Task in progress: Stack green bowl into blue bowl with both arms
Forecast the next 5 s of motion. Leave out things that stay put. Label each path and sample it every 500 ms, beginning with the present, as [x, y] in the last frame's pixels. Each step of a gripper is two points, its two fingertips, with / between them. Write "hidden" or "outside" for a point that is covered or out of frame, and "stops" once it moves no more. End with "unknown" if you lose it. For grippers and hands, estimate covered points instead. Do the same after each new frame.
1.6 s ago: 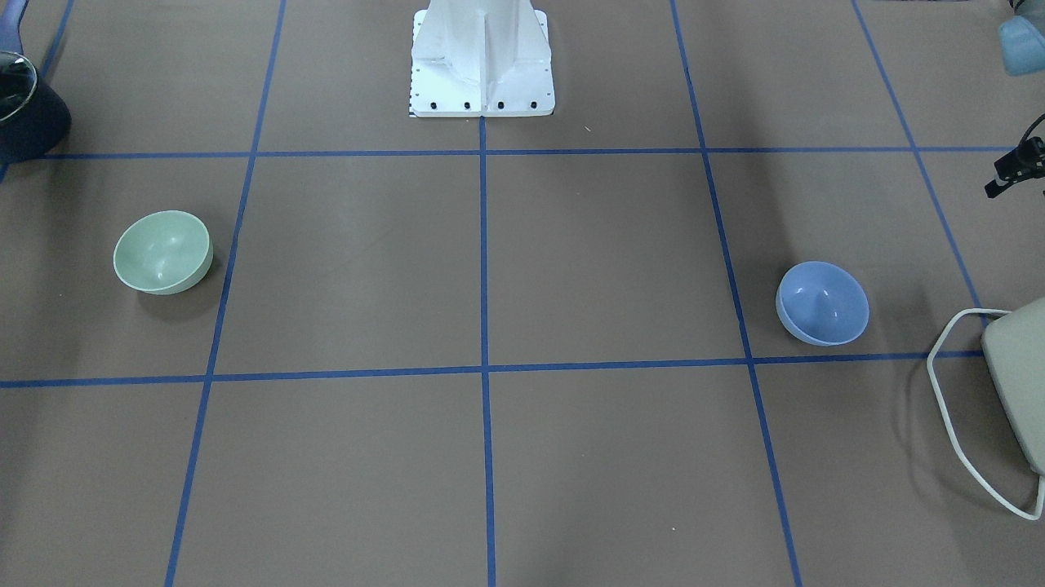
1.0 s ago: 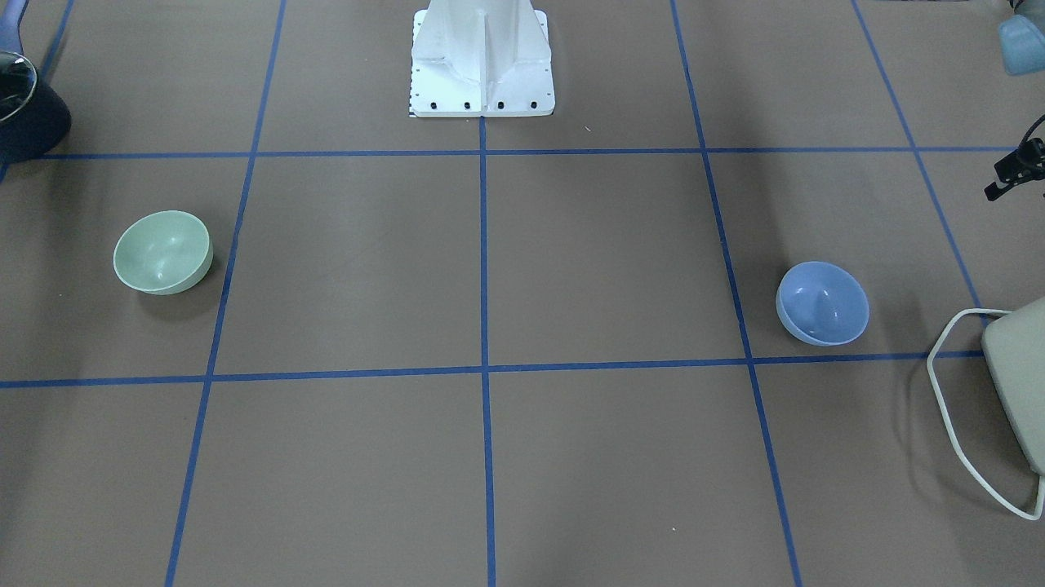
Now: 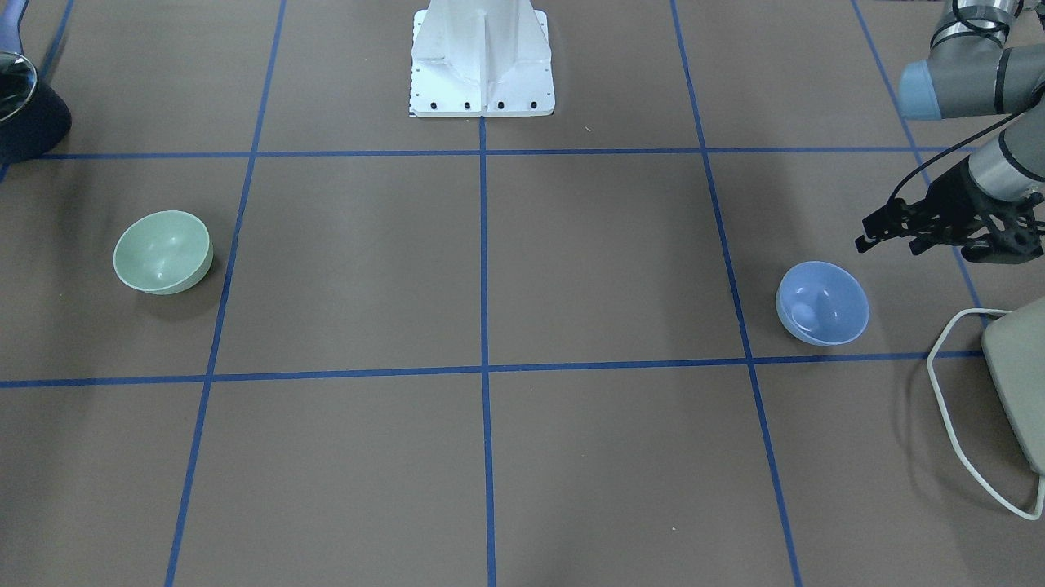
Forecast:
blue bowl: [823, 303] [823, 303] [823, 303] [818, 304] [812, 304] [806, 304] [795, 297] [758, 287] [710, 276] [646, 260] [570, 239]
robot's left gripper: [910, 250]/[859, 247] [901, 290]/[851, 287] [876, 299]/[834, 297] [847, 301]/[827, 300] [846, 301]/[826, 300] [839, 301]/[822, 300] [824, 296]/[822, 296] [813, 291]/[811, 291] [744, 271]/[742, 271] [652, 247]/[650, 248] [597, 226]/[595, 227]
robot's right gripper: outside outside [7, 266]/outside [54, 249]/outside [63, 247]/[1, 272] [74, 249]/[15, 275] [93, 255]/[47, 276] [106, 255]/[58, 277] [147, 252]/[104, 275] [156, 252]/[117, 274] [149, 255]/[127, 268]

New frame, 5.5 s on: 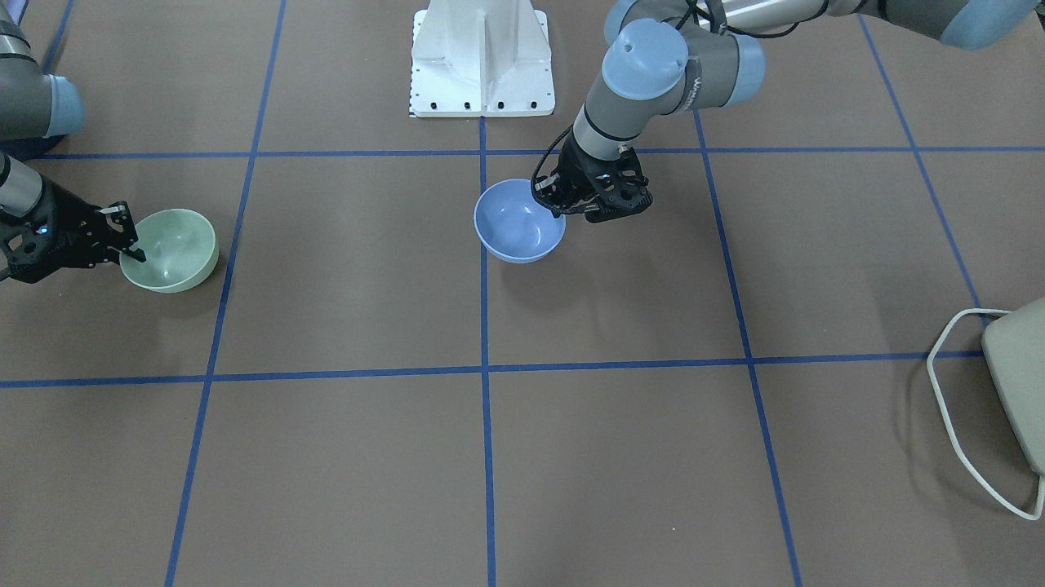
blue bowl: [519, 222] [504, 225] [488, 229] stops
green bowl: [168, 251] [164, 246] [159, 241] [198, 230] [250, 218] [320, 207] [388, 203] [450, 203] [479, 207] [485, 211] [490, 215]
robot's left gripper: [558, 213]/[556, 213] [535, 215]/[533, 215] [525, 219]/[523, 220] [524, 220]/[522, 221] [524, 221]/[522, 221] [528, 218]/[515, 221] [547, 214]/[512, 219] [594, 221]/[555, 222] [630, 234]/[591, 234] [639, 235]/[600, 234] [640, 234]/[601, 233]
robot's right gripper: [143, 259]/[132, 266] [136, 261]/[134, 263] [127, 262]/[125, 264] [151, 252]/[148, 253] [216, 241]/[213, 242] [284, 231]/[281, 232] [356, 224]/[354, 225] [419, 220]/[416, 221] [443, 234]/[440, 235] stops

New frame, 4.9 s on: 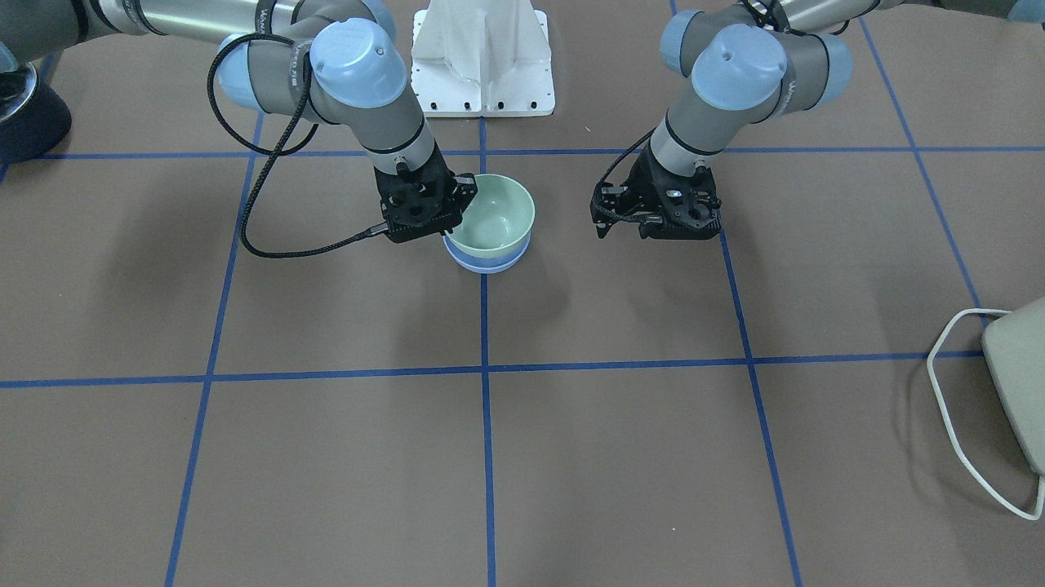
robot's left gripper: [640, 234]/[601, 233] [639, 234]/[601, 233] [640, 234]/[600, 233] [640, 235]/[600, 234] [640, 235]/[601, 234] [670, 240]/[630, 237] [761, 259]/[719, 253] [868, 260]/[822, 250] [956, 242]/[905, 230] [1012, 219]/[952, 210] [1043, 211]/[985, 206]
robot's right gripper: [448, 233]/[446, 234] [450, 232]/[448, 232] [451, 234]/[448, 235] [465, 230]/[433, 239] [471, 221]/[413, 239] [393, 239]/[329, 254] [286, 255]/[216, 267] [201, 244]/[128, 260] [111, 229]/[34, 243] outside outside

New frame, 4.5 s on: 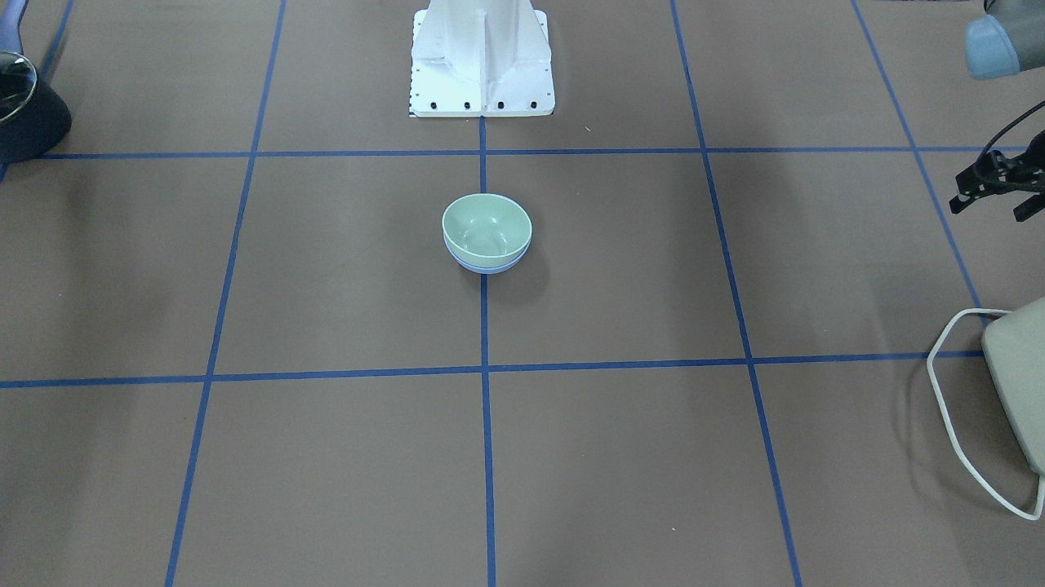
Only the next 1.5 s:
robot's left gripper: [1014, 218]/[955, 210] [1043, 211]/[986, 206] outside/[989, 203] outside/[996, 201]

